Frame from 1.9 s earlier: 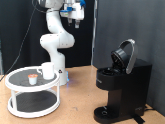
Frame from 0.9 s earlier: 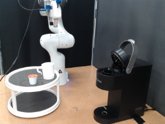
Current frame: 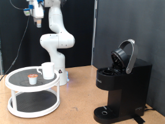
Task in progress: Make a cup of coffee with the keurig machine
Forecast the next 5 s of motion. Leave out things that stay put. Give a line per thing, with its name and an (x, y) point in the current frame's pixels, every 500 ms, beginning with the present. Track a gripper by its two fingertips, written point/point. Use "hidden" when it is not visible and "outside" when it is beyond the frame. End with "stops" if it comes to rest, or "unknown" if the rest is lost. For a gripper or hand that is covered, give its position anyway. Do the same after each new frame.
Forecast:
white coffee pod with orange top: (33, 79) (33, 79) (33, 79) (33, 79) (33, 79) (33, 79) (33, 79) (33, 79) (32, 79) (31, 77) (27, 70)
gripper: (36, 26)/(38, 27) (33, 26)/(36, 28) (33, 36)/(35, 39) (31, 53)/(32, 57) (31, 57)/(32, 61) (32, 68)/(34, 72) (33, 75)/(35, 80) (33, 76)/(35, 81) (32, 76)/(33, 79) (31, 75)/(32, 78) (26, 67)/(27, 70)

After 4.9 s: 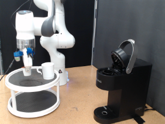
white coffee pod with orange top: (27, 71) (31, 68) (44, 59) (57, 51) (66, 47) (76, 44) (87, 43) (99, 45) (101, 49) (103, 58) (104, 66)
gripper: (27, 69)/(28, 71) (31, 66)/(31, 68) (46, 59)/(47, 60) (55, 50)/(57, 52) (68, 42)/(70, 43) (71, 41)/(73, 42) (86, 42)/(88, 42) (98, 45)/(101, 45) (99, 49)/(102, 49) (102, 60)/(106, 61) (102, 64)/(105, 65)

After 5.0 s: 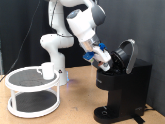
white coffee pod with orange top: (104, 66) (106, 69) (107, 71) (108, 72) stops
gripper: (102, 64)/(105, 65) (103, 66)/(106, 68) (102, 67)/(108, 70) (100, 59)/(107, 62) (100, 52)/(106, 54) (101, 41)/(107, 42) (113, 33)/(118, 34) (126, 29)/(132, 28) (130, 28)/(137, 28) (136, 29)/(145, 30) (134, 32)/(143, 34)

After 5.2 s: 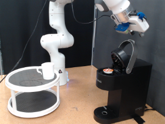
black coffee machine lid with silver handle: (124, 56) (124, 56) (124, 56) (122, 57) (117, 59) (115, 63) (113, 67) (113, 68) stops
gripper: (133, 34)/(141, 36) (136, 40)/(137, 40) (136, 41)/(136, 41) (132, 40)/(132, 40) (118, 43)/(118, 43) (106, 51)/(106, 51) (99, 63)/(99, 63) (98, 70)/(98, 70) (98, 70)/(98, 70) (96, 68)/(96, 68) (99, 58)/(99, 58)

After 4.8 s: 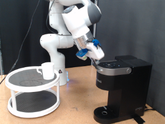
gripper: (97, 63)/(97, 63) (102, 50)/(102, 50) (97, 49)/(97, 49) (83, 49)/(83, 49) (75, 49)/(75, 49) (59, 49)/(59, 49) (54, 49)/(54, 49) (42, 48)/(42, 48) (35, 50)/(35, 50) (34, 59)/(34, 60) (35, 64)/(36, 67)

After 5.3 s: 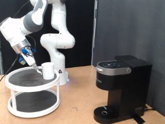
white mug: (47, 71) (47, 71) (47, 71) (47, 70) (48, 66) (50, 62) (58, 66) (72, 69) (80, 72) (82, 76) (84, 87)
gripper: (36, 66)/(37, 69) (38, 67)/(39, 70) (39, 68)/(40, 70) (40, 70)/(40, 70) (41, 69)/(41, 69) (41, 62)/(41, 62) (50, 66)/(50, 66) (64, 68)/(64, 68) (73, 68)/(73, 68) (74, 74)/(74, 74) (77, 83)/(77, 83)

